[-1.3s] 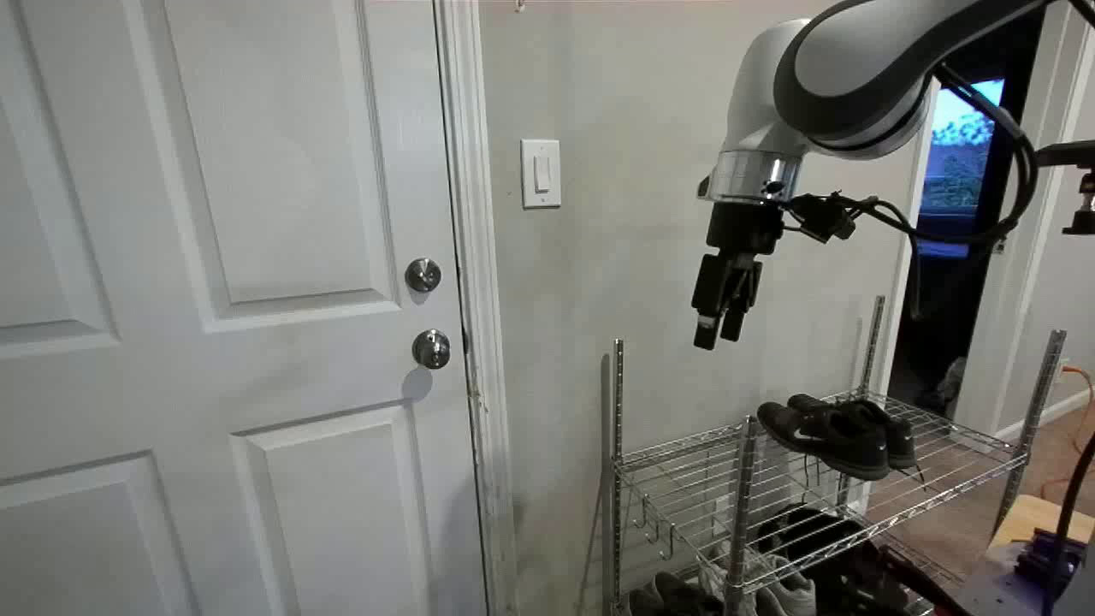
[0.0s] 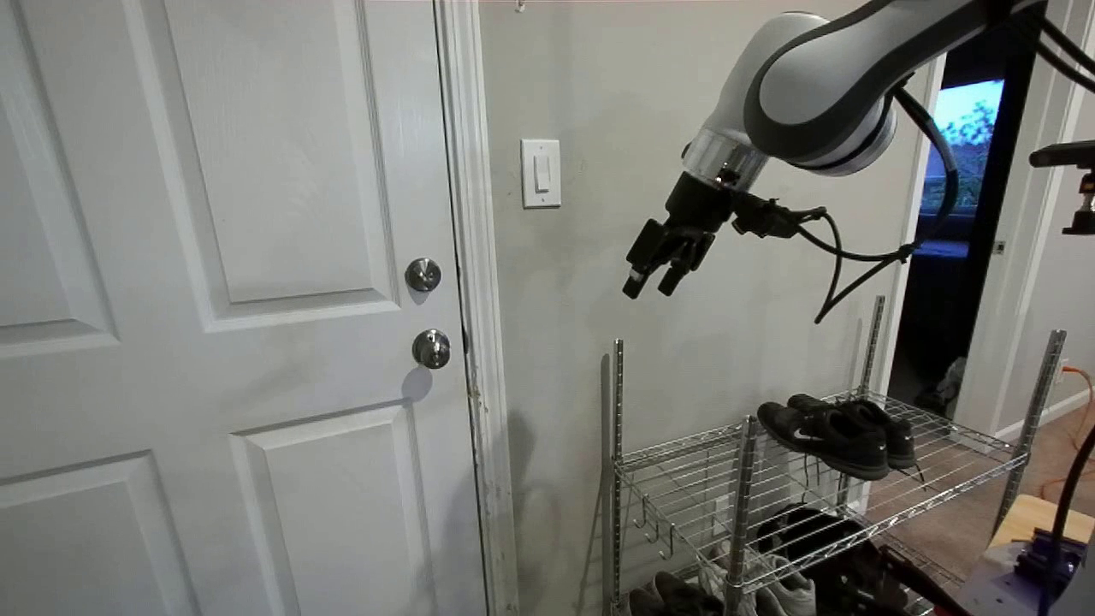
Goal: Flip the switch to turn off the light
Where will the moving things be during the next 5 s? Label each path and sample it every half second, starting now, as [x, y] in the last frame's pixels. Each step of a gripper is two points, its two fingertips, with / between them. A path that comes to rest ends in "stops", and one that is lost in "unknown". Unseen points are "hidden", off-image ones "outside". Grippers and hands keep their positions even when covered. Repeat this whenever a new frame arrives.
gripper: [664, 293]/[631, 295] [621, 259]/[602, 260] [604, 228]/[604, 228] [590, 197]/[589, 197] [571, 178]/[570, 178] [562, 183]/[562, 183] [562, 179]/[561, 179] [545, 185]/[544, 185] [530, 201]/[529, 201] [531, 203]/[530, 203] [525, 226]/[525, 226]

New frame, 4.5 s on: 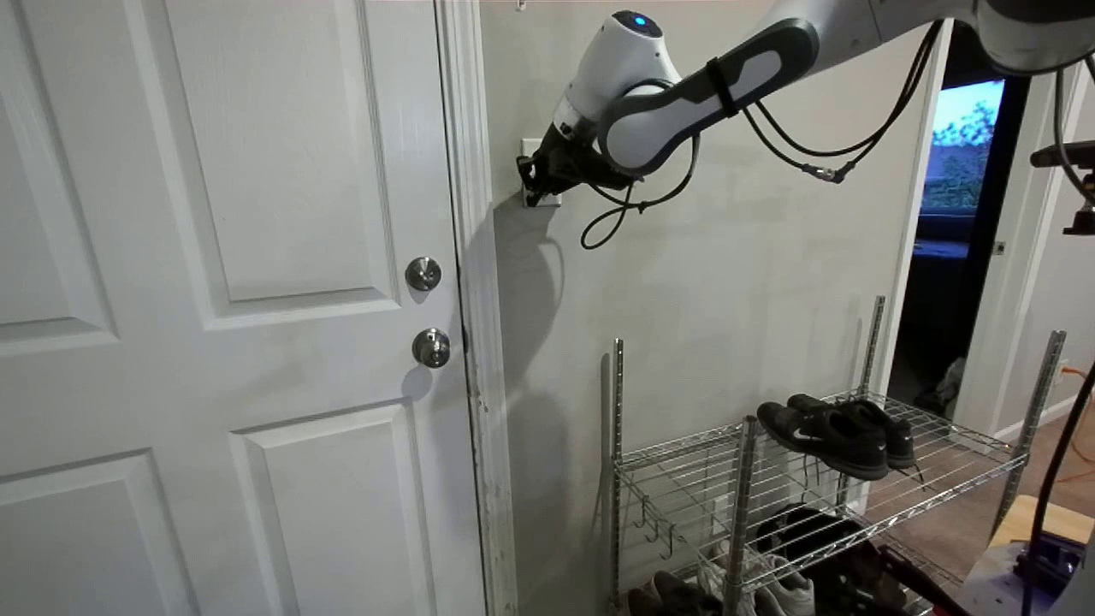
gripper: [531, 204]/[531, 203] [527, 228]/[526, 228] [576, 218]/[575, 218] [585, 188]/[584, 188] [574, 170]/[573, 169] [565, 197]/[564, 196] [569, 186]/[569, 186] [562, 189]/[562, 189] [552, 186]/[551, 186] [548, 186]/[547, 186] [537, 216]/[537, 216]

